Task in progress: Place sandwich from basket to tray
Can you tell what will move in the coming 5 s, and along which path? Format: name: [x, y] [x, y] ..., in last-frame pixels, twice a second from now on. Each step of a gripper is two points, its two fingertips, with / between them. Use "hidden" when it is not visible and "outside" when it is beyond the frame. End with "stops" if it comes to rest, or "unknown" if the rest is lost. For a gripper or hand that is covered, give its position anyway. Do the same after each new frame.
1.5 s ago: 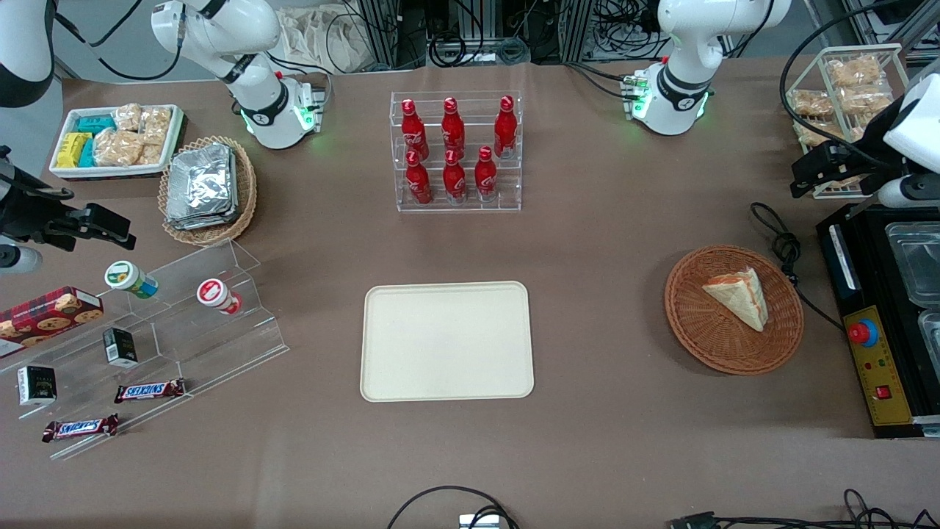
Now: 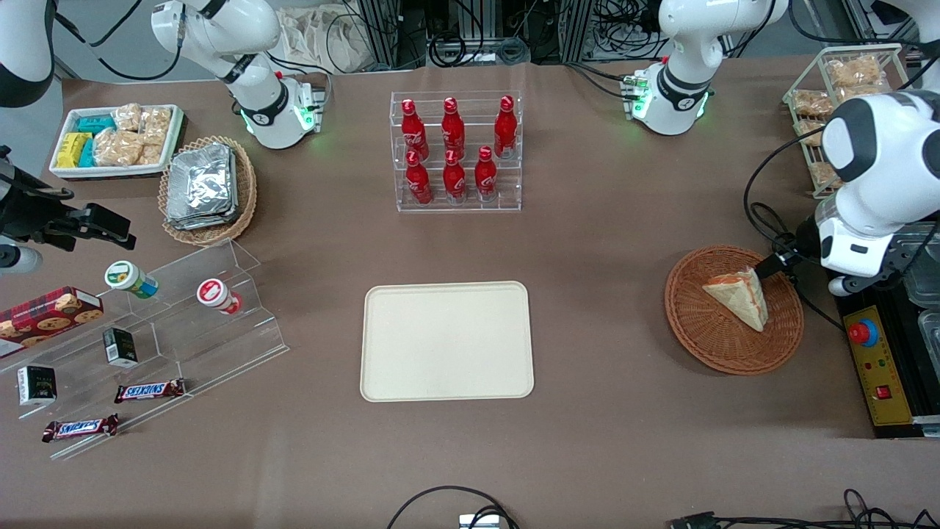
triangular sandwich: [740, 295] [740, 295] [740, 295] [740, 295] [740, 296] [740, 298] [732, 305] [728, 311] [704, 318] [641, 332] [587, 335]
gripper: [759, 274]/[796, 253] [749, 282]/[778, 258] [741, 293]/[767, 269] [737, 301]/[761, 277] [734, 299]/[749, 284] [737, 296]/[743, 291] [728, 297]/[736, 296] [729, 300]/[737, 300] [704, 301]/[714, 303] [640, 311]/[650, 312] [568, 319]/[578, 320]

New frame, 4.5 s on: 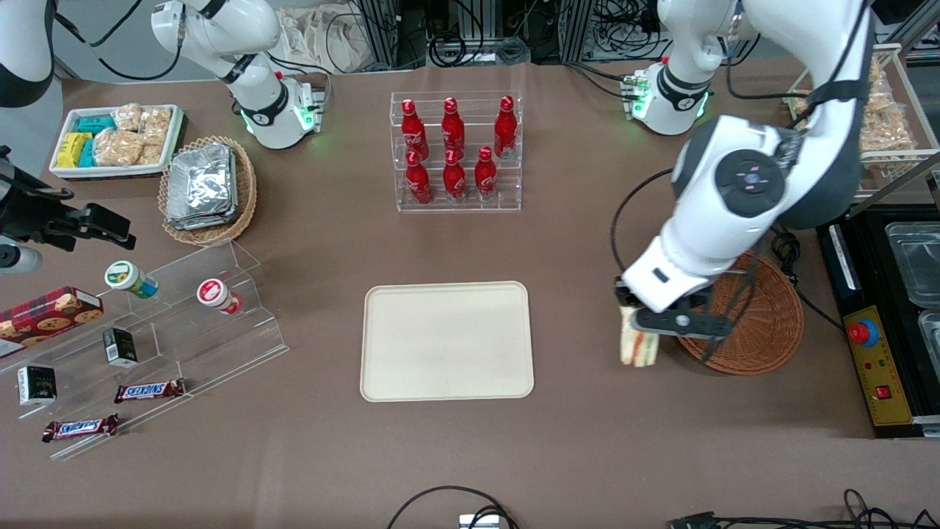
triangular sandwich: [639, 332] [585, 335] [530, 338] [499, 338] stops
gripper: [636, 312]/[646, 313] [566, 320]/[575, 320] [520, 323]/[529, 323] [499, 326]/[507, 327] [496, 329]/[504, 330] [491, 329]/[507, 331] [473, 338]/[511, 337] [493, 356]/[536, 349] [562, 363]/[609, 346] [649, 349]/[702, 332] [712, 322]/[769, 308]

